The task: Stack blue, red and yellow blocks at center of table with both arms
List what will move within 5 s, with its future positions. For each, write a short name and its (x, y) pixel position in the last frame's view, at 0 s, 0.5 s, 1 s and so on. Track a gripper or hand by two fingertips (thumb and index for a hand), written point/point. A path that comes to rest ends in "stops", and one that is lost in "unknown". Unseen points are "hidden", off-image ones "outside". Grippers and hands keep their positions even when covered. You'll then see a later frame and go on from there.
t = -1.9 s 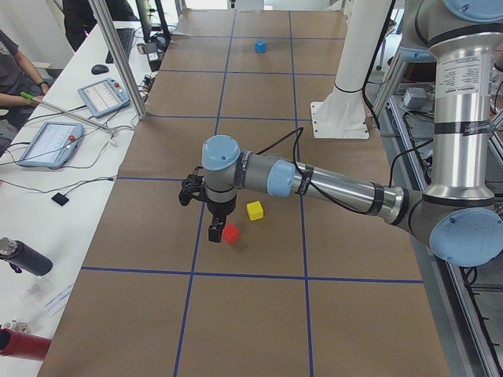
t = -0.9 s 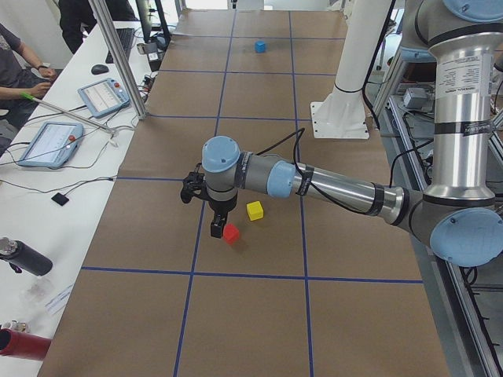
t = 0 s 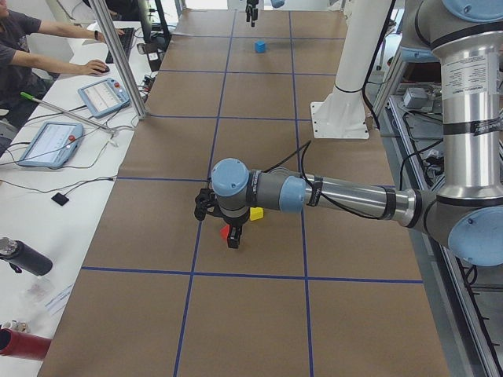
blue block: (260, 47) (260, 47) (260, 47) (260, 47) (259, 47) (256, 48) (244, 53) (240, 80) (235, 107) (236, 111) (237, 113)
hand on the left: (101, 73)/(108, 69) (98, 71)/(104, 67) (94, 68)/(100, 65) (88, 64)/(95, 64) (85, 62)/(93, 63) (84, 63)/(93, 64) (82, 62)/(89, 63) (86, 61)/(94, 62) (89, 61)/(99, 61) (90, 59)/(100, 56) (91, 58)/(101, 52)
hand on the right: (112, 38)/(123, 32) (109, 41)/(119, 37) (103, 46)/(112, 44) (90, 54)/(99, 55) (84, 58)/(94, 61) (84, 59)/(93, 62) (82, 60)/(89, 64) (86, 59)/(94, 63) (89, 58)/(99, 62) (90, 58)/(99, 60) (90, 57)/(98, 58)
robot's right gripper: (254, 28)/(249, 24) (263, 42)/(259, 37) (269, 51)/(263, 46) (268, 51)/(262, 46) (265, 51)/(260, 47) (260, 52)/(256, 49) (246, 57)/(243, 53) (239, 84)/(238, 79) (235, 112)/(236, 106) (237, 118)/(238, 113) (237, 119)/(238, 113)

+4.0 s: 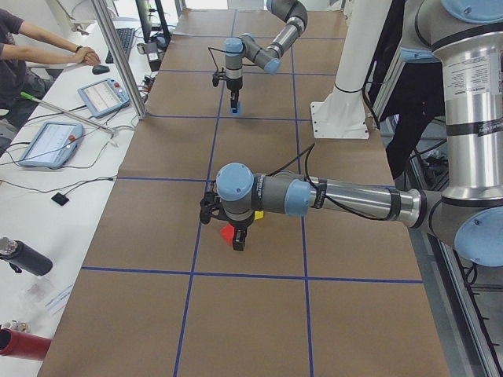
hand on the left: (90, 60)/(99, 60) (90, 59)/(100, 56) (91, 58)/(101, 52) (92, 56)/(101, 48) (90, 53)/(98, 44) (86, 50)/(93, 41) (83, 46)/(87, 38) (83, 47)/(88, 40) (87, 51)/(93, 46) (91, 56)/(99, 52) (89, 57)/(97, 55)
hand on the right: (90, 58)/(99, 62) (90, 58)/(99, 60) (90, 57)/(98, 58) (89, 57)/(97, 57) (86, 55)/(92, 55) (86, 50)/(91, 46) (85, 45)/(89, 38) (86, 45)/(91, 38) (89, 49)/(95, 46) (91, 53)/(100, 54) (92, 56)/(101, 58)
robot's left gripper: (241, 244)/(246, 217) (241, 243)/(246, 217) (241, 243)/(246, 217) (241, 244)/(245, 217) (234, 247)/(235, 222) (222, 248)/(227, 224) (221, 245)/(234, 225) (223, 241)/(240, 225) (220, 243)/(237, 227) (222, 242)/(238, 226) (222, 239)/(238, 225)
robot's right gripper: (235, 113)/(236, 107) (237, 118)/(238, 113) (237, 119)/(238, 113) (237, 120)/(238, 112) (235, 116)/(236, 106) (235, 100)/(237, 92) (237, 97)/(239, 89) stops

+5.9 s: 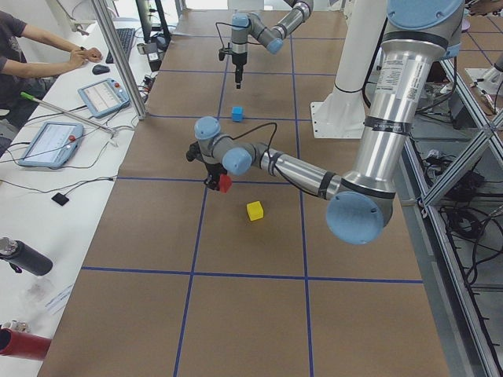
red block: (222, 183) (232, 142) (240, 107) stops
hand on the right: (92, 59)/(101, 59) (71, 69)/(78, 71) (53, 78)/(57, 82) (53, 78)/(57, 81) (53, 78)/(57, 80) (53, 77)/(57, 79) (53, 76)/(58, 77) stops
robot's left gripper: (217, 185)/(224, 176) (234, 136)/(236, 128) (237, 113)/(239, 106) (237, 109)/(238, 102) (235, 111)/(237, 104) stops
robot's right gripper: (239, 88)/(241, 81) (240, 66)/(241, 59) (241, 54)/(241, 47) stops

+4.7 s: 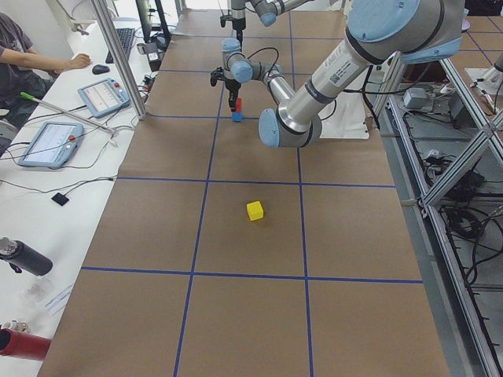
hand on the right: (53, 75)/(59, 75) (53, 75)/(59, 75) (53, 75)/(59, 75) (53, 75)/(59, 75) (56, 72)/(61, 71) (60, 67)/(66, 65) (65, 63)/(71, 59) (67, 60)/(73, 55) stops
robot's left gripper: (234, 112)/(236, 105) (234, 112)/(236, 106) (234, 113)/(236, 106) (234, 112)/(237, 101) (238, 111)/(241, 99) (245, 159)/(248, 144) (250, 213)/(250, 195) (248, 219)/(245, 201) (246, 219)/(242, 201) (249, 219)/(245, 201) (254, 217)/(250, 202)

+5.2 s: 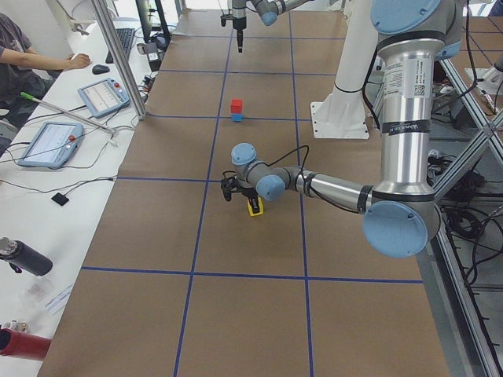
yellow block: (255, 207) (248, 154) (242, 121) (236, 99) stops
robot's left gripper: (256, 212)/(253, 201) (252, 166)/(250, 156) (242, 117)/(243, 108) (235, 104)/(236, 96) stops

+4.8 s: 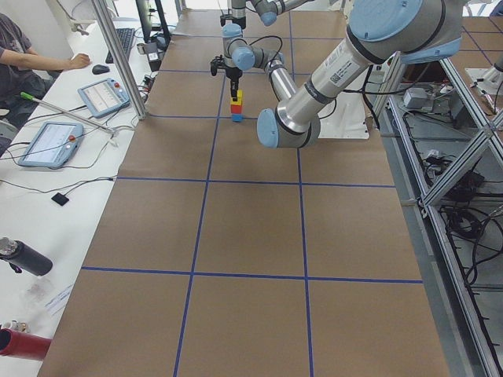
robot's left gripper: (235, 102)/(236, 95) (235, 102)/(236, 95) (235, 102)/(237, 95) (236, 102)/(237, 95) (236, 102)/(236, 95) (235, 102)/(236, 91) (237, 96)/(238, 84) (233, 120)/(238, 107) (209, 180)/(221, 163) (197, 227)/(207, 203) (197, 240)/(204, 213)
robot's right gripper: (241, 54)/(241, 47) (241, 54)/(241, 47) (241, 54)/(241, 47) (241, 54)/(241, 47) (241, 54)/(241, 47) (241, 54)/(241, 47) (241, 54)/(241, 47) (237, 43)/(238, 37) (239, 25)/(239, 19) (241, 14)/(240, 8) (244, 14)/(244, 8)

